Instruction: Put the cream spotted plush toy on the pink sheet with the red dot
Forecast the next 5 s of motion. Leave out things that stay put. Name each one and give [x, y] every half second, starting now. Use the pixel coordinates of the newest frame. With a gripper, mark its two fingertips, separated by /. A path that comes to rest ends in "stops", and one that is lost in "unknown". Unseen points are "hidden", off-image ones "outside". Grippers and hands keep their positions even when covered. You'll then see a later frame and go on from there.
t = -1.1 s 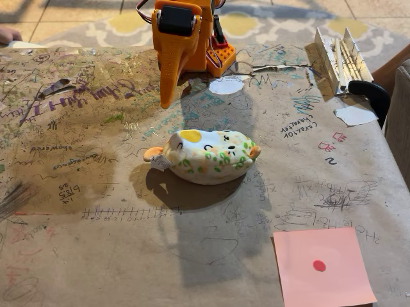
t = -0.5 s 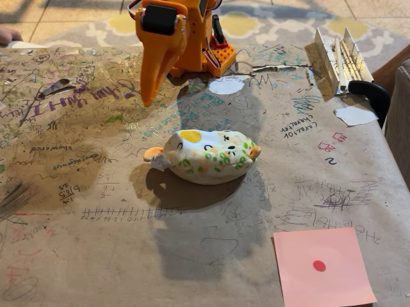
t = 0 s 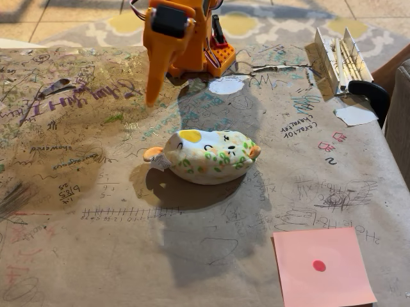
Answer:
cream spotted plush toy: [206, 157] [206, 157] [205, 159] [200, 165] [194, 183] [194, 203] [196, 206] [197, 209] hidden hidden hidden
gripper: [151, 105]/[151, 105] [195, 96]/[198, 96] [193, 144]/[219, 147] [193, 169]/[197, 170] [191, 112]/[191, 112] [162, 34]/[169, 32] [143, 176]/[176, 182] [166, 192]/[203, 198] [162, 231]/[165, 231] [149, 41]/[151, 40] outside

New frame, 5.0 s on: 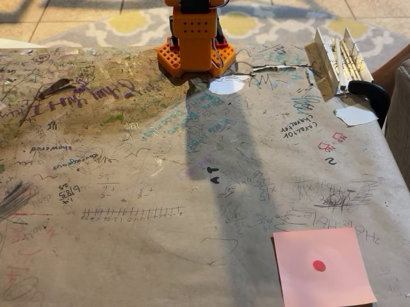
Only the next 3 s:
cream spotted plush toy: hidden hidden hidden [298, 188] [292, 227] [286, 258] [286, 258]
gripper: outside outside outside outside outside [216, 99]/[216, 99] [203, 105]/[203, 105]

